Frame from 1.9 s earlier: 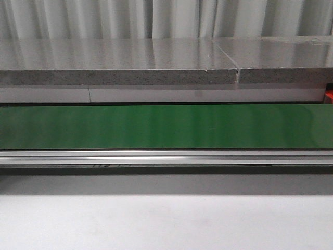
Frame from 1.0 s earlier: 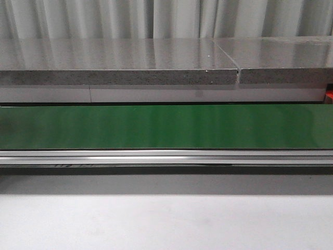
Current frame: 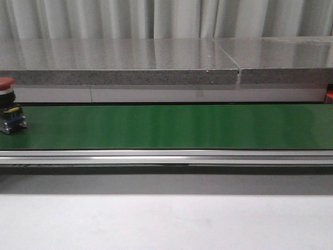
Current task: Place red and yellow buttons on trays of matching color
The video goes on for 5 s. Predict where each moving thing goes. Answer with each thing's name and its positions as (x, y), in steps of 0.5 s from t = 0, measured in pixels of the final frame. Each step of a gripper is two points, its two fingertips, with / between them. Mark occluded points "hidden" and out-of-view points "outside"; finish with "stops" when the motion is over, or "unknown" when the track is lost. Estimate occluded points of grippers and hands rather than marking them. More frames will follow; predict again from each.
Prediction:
red mushroom button with yellow tab: (8, 106) (23, 105) (42, 105) (61, 105) (83, 105) (102, 105) (121, 105) (141, 105) (161, 104) (182, 104) (203, 104)

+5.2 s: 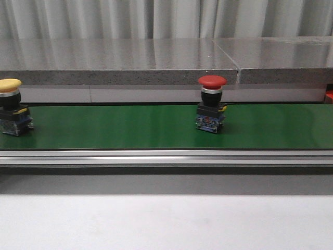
red mushroom button with yellow tab: (211, 104) (232, 104) (250, 104) (271, 103) (291, 103) (312, 57) hidden hidden hidden hidden hidden
yellow mushroom button: (13, 107) (32, 107) (49, 107) (69, 107) (88, 106) (110, 106) (132, 106) (152, 106) (172, 106) (192, 106) (212, 106)
robot's right gripper: outside outside outside (308, 76)/outside (277, 92)/(309, 94) (300, 45)/(319, 48) outside outside outside outside outside

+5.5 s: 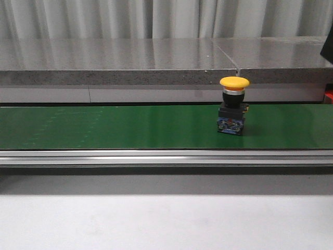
yellow mushroom button: (233, 106) (254, 105) (275, 105) (287, 106) hidden hidden hidden hidden hidden hidden hidden
robot's right gripper: (332, 56)/outside (280, 79)/(309, 78) (258, 97)/(282, 95) (284, 85)/(301, 86) outside outside outside outside outside outside outside

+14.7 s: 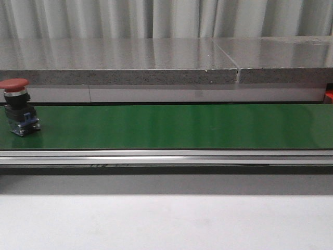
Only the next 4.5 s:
red mushroom button: (19, 107) (40, 107) (61, 107) (82, 107) (103, 107) (123, 107) (143, 106) (162, 106) (182, 106) (194, 106)

